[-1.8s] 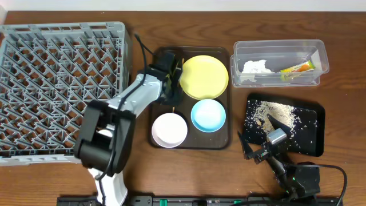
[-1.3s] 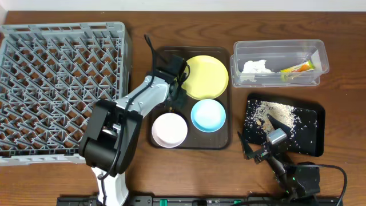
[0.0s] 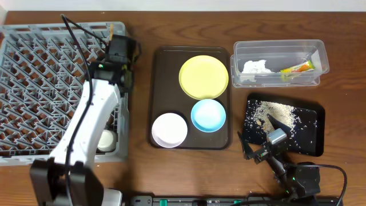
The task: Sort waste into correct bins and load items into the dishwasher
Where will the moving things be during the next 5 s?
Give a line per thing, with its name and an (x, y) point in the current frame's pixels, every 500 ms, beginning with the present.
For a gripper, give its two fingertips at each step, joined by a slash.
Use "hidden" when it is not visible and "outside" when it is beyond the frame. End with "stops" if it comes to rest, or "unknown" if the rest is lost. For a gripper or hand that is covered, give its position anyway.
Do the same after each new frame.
wooden chopsticks: (110, 63) (116, 89) hidden (116, 89) (116, 89) (116, 89) hidden (116, 89) hidden hidden (116, 89)
light blue bowl: (208, 116) (208, 116) (208, 116) (208, 116) hidden hidden (93, 78) (83, 75) (92, 71) (92, 67) (91, 63)
pale pink bowl: (169, 130) (169, 130) (169, 130) (169, 130) (166, 130) (162, 130) stops
left gripper: (109, 71)/(112, 72) (117, 84)/(126, 85) (141, 93)/(164, 97) (179, 109)/(191, 113) (178, 107)/(185, 110) (161, 96)/(166, 98) (82, 76)/(85, 82) (72, 72)/(75, 78) (80, 68)/(83, 74) (80, 66)/(84, 71) (79, 64)/(83, 69)

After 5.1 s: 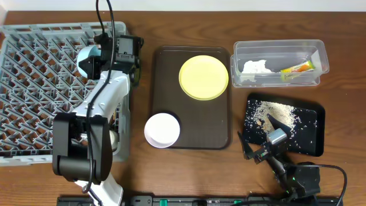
light blue bowl: (90, 62) (100, 76) (108, 88) stops
pale pink bowl: (162, 130) (162, 130) (162, 130) (162, 130) (162, 130) (162, 130) (163, 130) (137, 120) (105, 107) (72, 95) (64, 90)
left gripper: (79, 64)/(82, 69) (94, 66)/(100, 77) (119, 73)/(130, 86) (153, 92)/(171, 98) (150, 110)/(169, 113) (144, 126)/(161, 129) (146, 134)/(157, 137) (123, 125)/(131, 128) (93, 111)/(99, 116) (63, 98)/(68, 104) (56, 90)/(59, 96)

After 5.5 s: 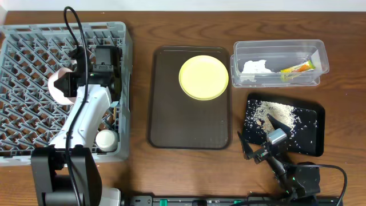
pale pink bowl: (63, 86) (65, 87) (73, 86) (83, 87) (89, 90) (89, 90) (89, 90) (89, 90) hidden hidden (90, 90)
yellow plate: (204, 77) (204, 77) (204, 77) (204, 77) (204, 77) (204, 77) (204, 77) (197, 93) (128, 70) (91, 65) (65, 68)
left gripper: (54, 84)/(57, 89) (55, 84)/(58, 90) (68, 80)/(71, 85) (77, 75)/(82, 86) (100, 74)/(107, 90) (153, 81)/(162, 87) (181, 86)/(187, 88) (176, 94)/(180, 95) (115, 79)/(120, 80) (79, 72)/(85, 74) (54, 69)/(59, 71)

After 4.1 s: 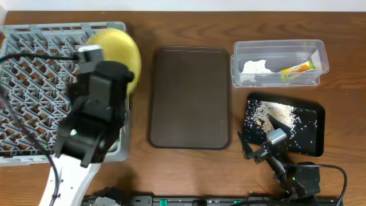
yellow plate: (112, 63) (86, 66) (60, 68) (45, 71) (59, 74) (52, 74) (41, 73) (55, 74) (60, 75) stops
left gripper: (100, 74)/(105, 76) (74, 71)/(79, 73) (49, 68)/(54, 70) (33, 72)/(39, 73) (44, 75)/(49, 76) (40, 74)/(45, 76) (32, 74)/(37, 76) (37, 75)/(53, 77) (43, 65)/(81, 78) (54, 72)/(102, 84) (67, 84)/(121, 92)

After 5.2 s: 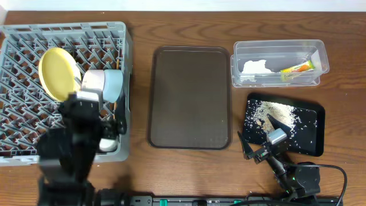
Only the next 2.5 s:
left gripper: (69, 96)/(122, 95) (82, 102)/(128, 103) (95, 109)/(133, 111) (109, 115)/(138, 118) stops

